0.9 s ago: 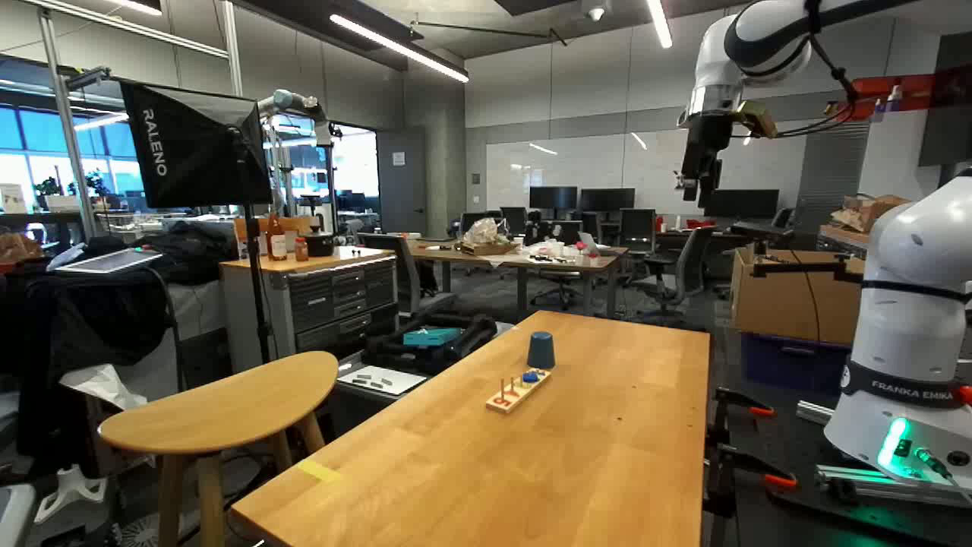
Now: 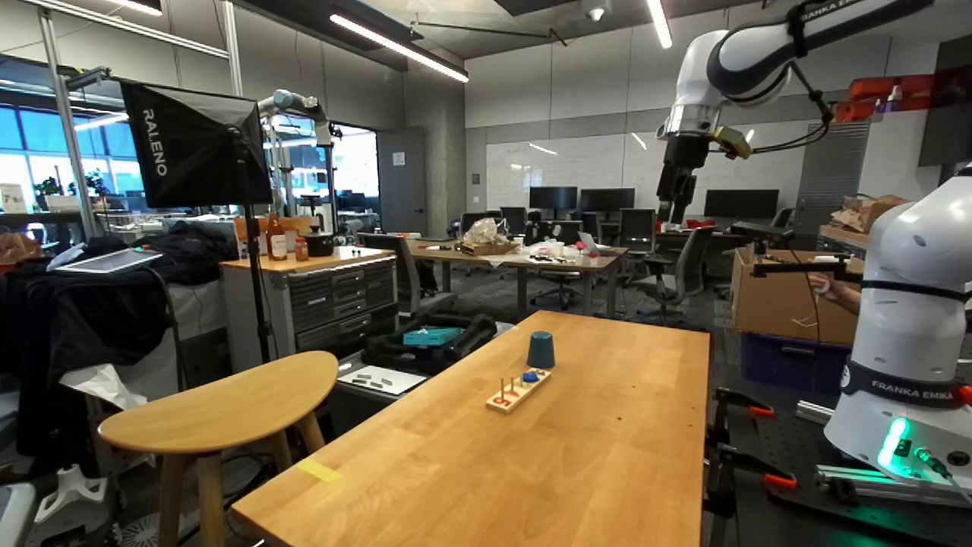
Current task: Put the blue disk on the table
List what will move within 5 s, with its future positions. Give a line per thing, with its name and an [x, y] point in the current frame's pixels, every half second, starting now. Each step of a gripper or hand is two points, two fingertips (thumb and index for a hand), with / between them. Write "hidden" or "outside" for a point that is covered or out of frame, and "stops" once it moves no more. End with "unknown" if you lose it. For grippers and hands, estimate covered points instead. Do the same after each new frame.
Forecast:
wooden peg board: [518, 391] [518, 391] [518, 391] [518, 391] [518, 391] [518, 391] [518, 391] [516, 392] [516, 391] [536, 395] [538, 395]
human hand: [812, 278]/[808, 275] [770, 286]/[759, 295] [742, 294]/[733, 302] [730, 292]/[721, 300] [727, 300]/[718, 308] [725, 304]/[716, 313] [724, 308]/[715, 315] [723, 313]/[714, 320] [726, 313]/[715, 321] [727, 314]/[718, 322] [733, 308]/[725, 317]
gripper: [676, 223]/[663, 221] [622, 282]/[607, 289] [585, 325]/[566, 334] [558, 349]/[536, 360] [547, 353]/[524, 363] [551, 358]/[528, 370] [548, 366]/[524, 378] [545, 369]/[521, 381] [541, 371]/[521, 381] [535, 372]/[527, 376] [543, 366]/[522, 375]

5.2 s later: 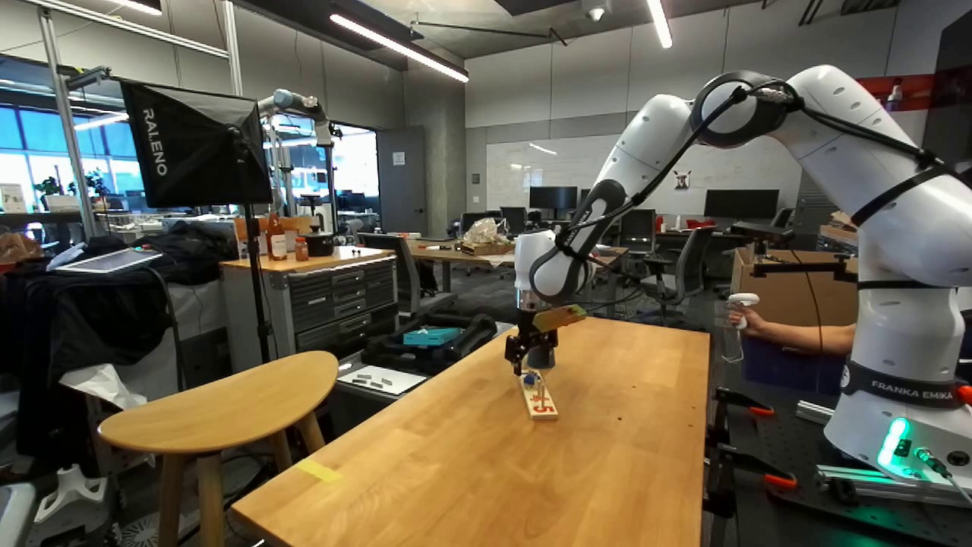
blue disk: [530, 378] [530, 379] [531, 380] [532, 381] [534, 382] [532, 377] [526, 365] [530, 348] [551, 350] [565, 360] [569, 367]
human hand: [735, 305]/[727, 315] [739, 305]/[730, 314] [741, 305]/[732, 312] [741, 302]/[732, 311] [741, 300]/[732, 309] [745, 295]/[737, 305] [752, 285]/[746, 297] [761, 300]/[755, 310] [768, 319]/[759, 328] [789, 298]/[778, 308] [820, 256]/[810, 268]
gripper: [545, 364]/[519, 374] [546, 366]/[520, 377] [552, 372]/[524, 382] [553, 375]/[523, 385] [549, 379]/[526, 385] [544, 380]/[529, 383] [537, 370]/[522, 373] [533, 344]/[518, 346] [560, 347]/[546, 349] [573, 358]/[560, 361] [571, 342]/[545, 348]

